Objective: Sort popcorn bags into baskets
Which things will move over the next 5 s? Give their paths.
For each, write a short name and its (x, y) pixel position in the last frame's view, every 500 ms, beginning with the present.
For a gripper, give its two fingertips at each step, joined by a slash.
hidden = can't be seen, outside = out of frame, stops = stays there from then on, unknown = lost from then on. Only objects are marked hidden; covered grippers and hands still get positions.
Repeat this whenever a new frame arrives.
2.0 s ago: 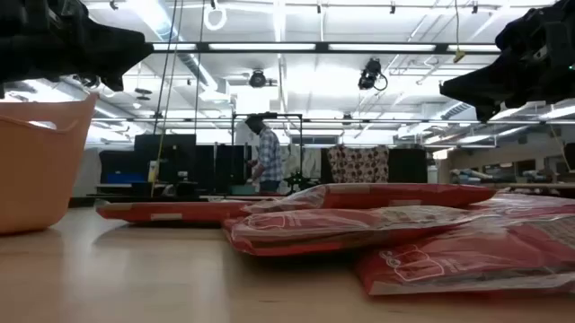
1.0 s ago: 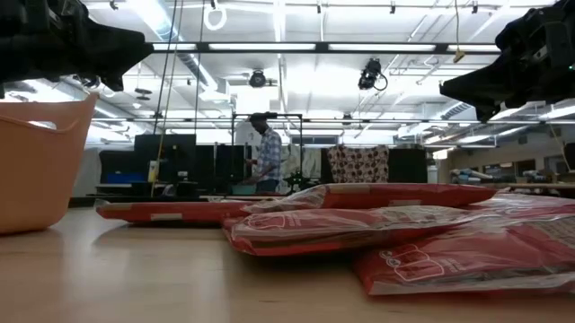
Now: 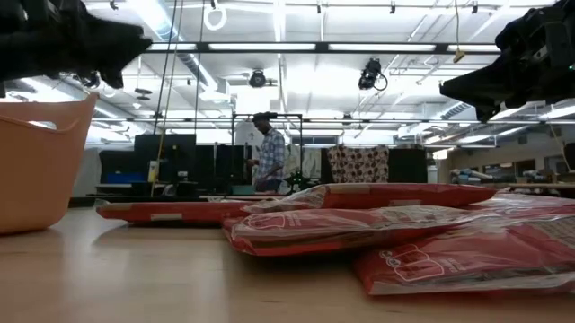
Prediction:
robot's left gripper: (153, 39)/(145, 28) (142, 7)/outside (139, 13)/outside (194, 27)/(192, 8) (233, 46)/(238, 27) (227, 105)/(237, 91) (212, 160)/(213, 161) (203, 180)/(201, 191) (202, 197)/(201, 209) (194, 211)/(194, 214) (187, 146)/(188, 146)
robot's right gripper: (441, 89)/(439, 93) (441, 89)/(439, 93) (437, 69)/(435, 73) (453, 27)/(451, 36) outside outside/(406, 0) outside/(401, 0) outside/(400, 2) outside stops

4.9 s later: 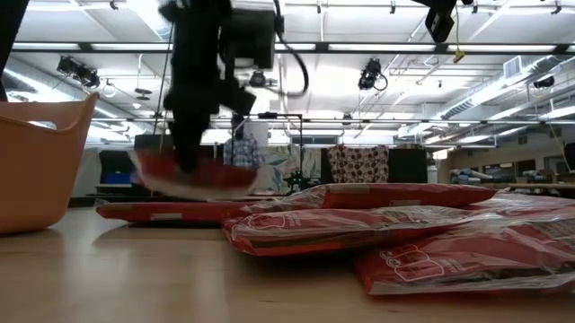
red popcorn bag: (195, 176) (170, 57) (70, 8) (19, 85) hidden hidden hidden hidden hidden hidden hidden
robot's left gripper: (189, 170)/(189, 171) (204, 0)/outside outside outside outside outside (240, 91)/(254, 73) (300, 163)/(311, 162) (302, 197)/(309, 208) (274, 211)/(275, 218) (274, 168)/(274, 168)

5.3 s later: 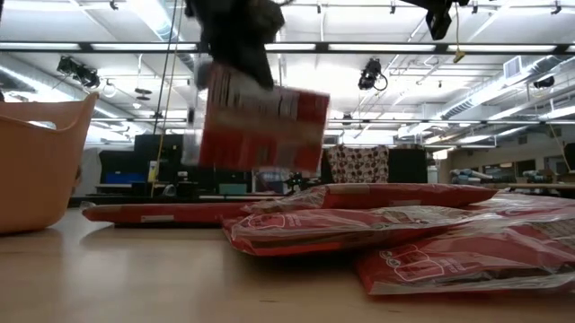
red popcorn bag: (258, 124) hidden hidden (3, 70) hidden hidden hidden hidden hidden hidden hidden
red popcorn bag: (172, 214) (172, 214) (172, 214) (172, 214) (172, 214) (172, 214) (172, 214) (172, 214) (172, 214) (172, 213) (164, 136)
robot's left gripper: (270, 87)/(270, 87) outside outside outside outside outside outside (173, 73)/(177, 57) (212, 173)/(210, 172) (195, 219)/(188, 227) (198, 151)/(198, 150)

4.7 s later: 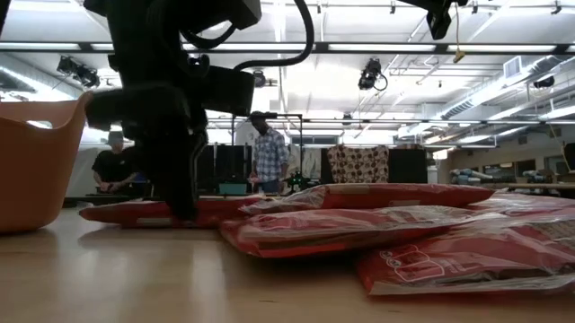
red popcorn bag: (172, 213) (159, 84) (92, 11) (4, 16) hidden hidden hidden hidden hidden hidden hidden
red popcorn bag: (385, 197) (384, 198) (383, 198) (383, 198) (383, 198) (383, 198) (383, 198) (383, 198) (383, 198) (372, 195) (344, 186)
red popcorn bag: (342, 231) (340, 230) (339, 230) (339, 230) (339, 230) (339, 230) (339, 230) (339, 230) (339, 230) (319, 230) (271, 232)
robot's left gripper: (186, 221)/(185, 222) (206, 60)/(206, 59) outside outside outside outside (170, 46)/(177, 16) (296, 109)/(311, 81) (397, 136)/(429, 113) (403, 162)/(434, 161) (390, 217)/(416, 224)
robot's right gripper: outside outside outside outside outside outside (399, 4)/(398, 10) (416, 40)/(415, 45) (418, 70)/(419, 73) (422, 67)/(423, 69) (424, 61)/(424, 63)

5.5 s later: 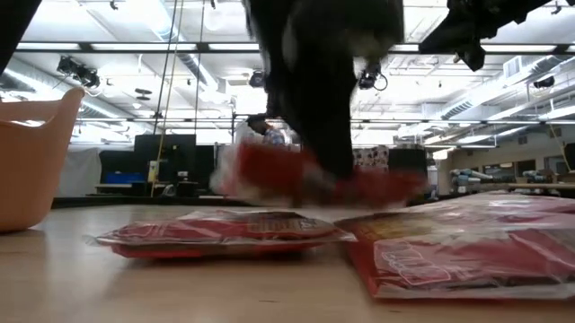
red popcorn bag: (316, 178) (228, 30) (36, 3) hidden hidden hidden hidden hidden hidden hidden hidden
red popcorn bag: (223, 234) (223, 234) (223, 234) (223, 234) (223, 234) (223, 234) (223, 234) (223, 234) (221, 236) (267, 231) (263, 153)
robot's left gripper: (345, 179)/(347, 179) outside outside outside outside (63, 17)/outside (208, 65)/(194, 53) (204, 182)/(165, 187) (199, 221)/(159, 230) (197, 239)/(177, 244) (223, 138)/(222, 138)
robot's right gripper: (418, 49)/(418, 51) (413, 44)/(413, 46) (410, 41)/(411, 42) (406, 36)/(406, 38) (403, 26)/(404, 28) (403, 27)/(403, 29) (403, 28)/(404, 29) (405, 33)/(405, 35) stops

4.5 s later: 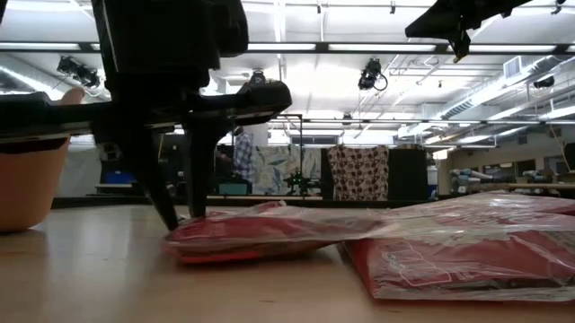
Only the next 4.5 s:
red popcorn bag: (267, 231) (263, 153) (178, 28) (8, 21) (4, 43) hidden hidden hidden hidden hidden
robot's left gripper: (197, 239)/(177, 244) (223, 138)/(222, 138) outside outside outside outside outside (210, 32)/(212, 16) (196, 12)/outside outside
robot's right gripper: (405, 33)/(405, 35) (405, 33)/(405, 35) (405, 32)/(405, 34) (405, 31)/(405, 33) (405, 31)/(405, 33) (405, 31)/(405, 33) (406, 28)/(406, 31) (452, 73)/(450, 79) (488, 136)/(471, 154) (496, 199)/(480, 206)

